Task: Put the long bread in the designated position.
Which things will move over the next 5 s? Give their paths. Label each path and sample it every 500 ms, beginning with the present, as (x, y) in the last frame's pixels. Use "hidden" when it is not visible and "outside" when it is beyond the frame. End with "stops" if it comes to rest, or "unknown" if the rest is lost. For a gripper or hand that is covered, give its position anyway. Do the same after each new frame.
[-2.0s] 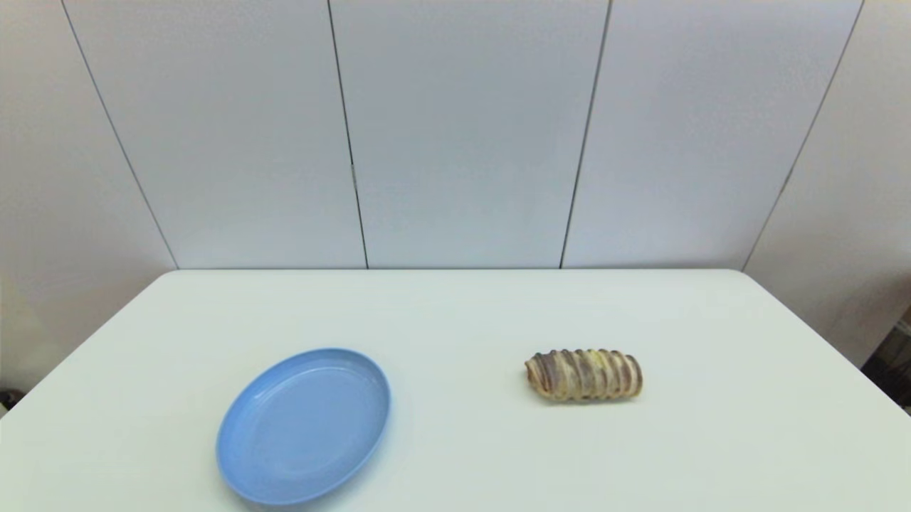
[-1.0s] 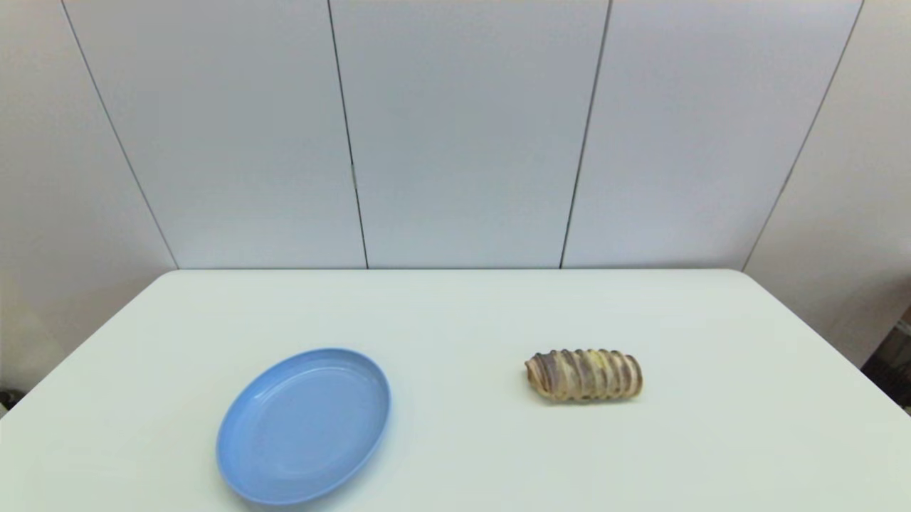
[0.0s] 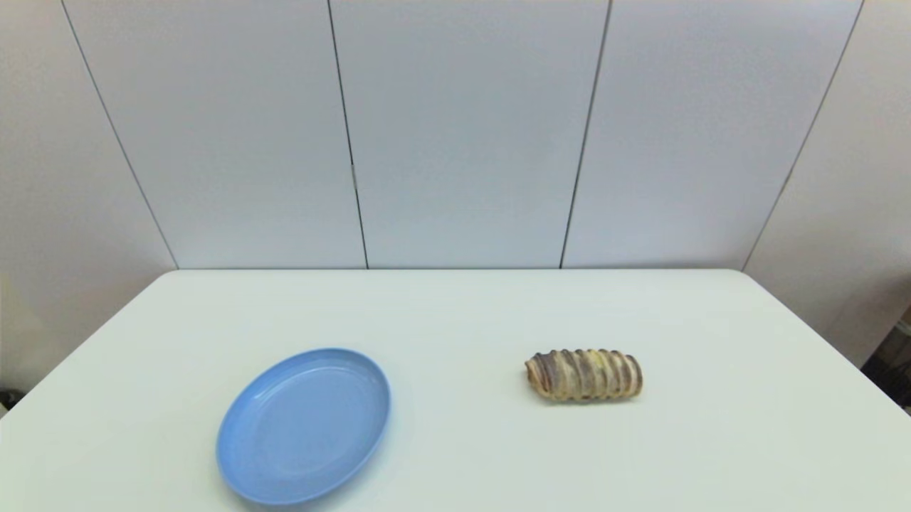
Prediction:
robot's left gripper: outside outside (8, 454) (233, 296) (411, 274) (514, 300) (572, 335) (576, 355) stops

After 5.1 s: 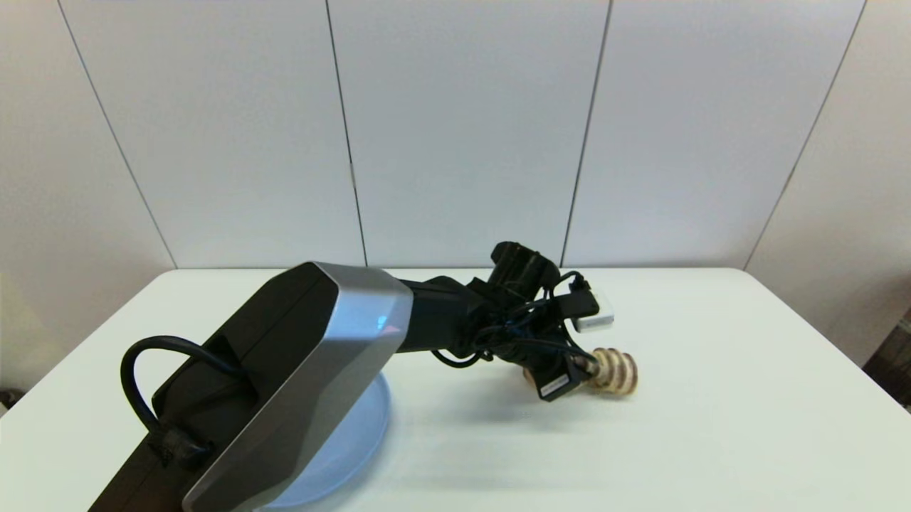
striped long bread: (579, 371) (530, 343) (397, 294) (343, 295) (328, 304) (333, 312) (336, 316) (337, 319) (338, 320) (344, 328) (344, 329)
robot's left gripper: (572, 360) (537, 339) (400, 291) (321, 289) (317, 301) (327, 308) (328, 313) (329, 315) (329, 315) (329, 315) (321, 305)

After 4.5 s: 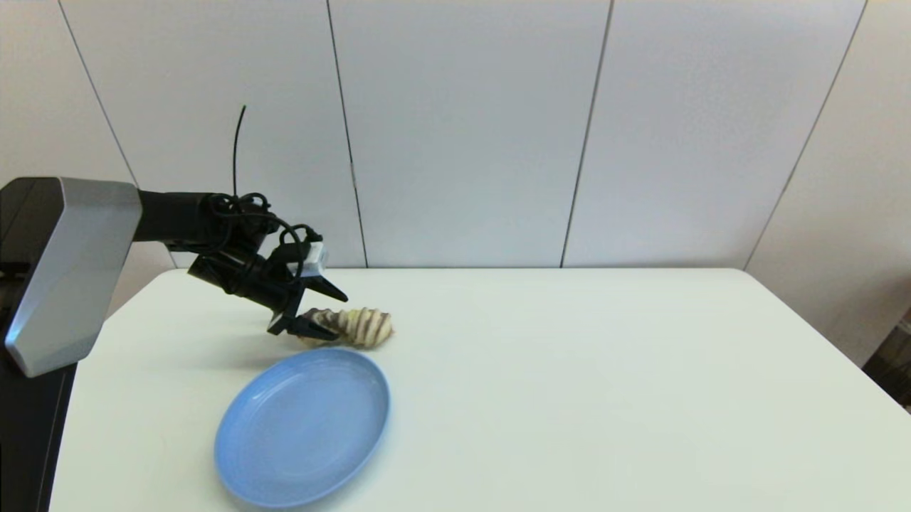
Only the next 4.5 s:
robot's left gripper: (329, 315) (319, 304) (250, 267) (93, 332) outside outside outside outside stops

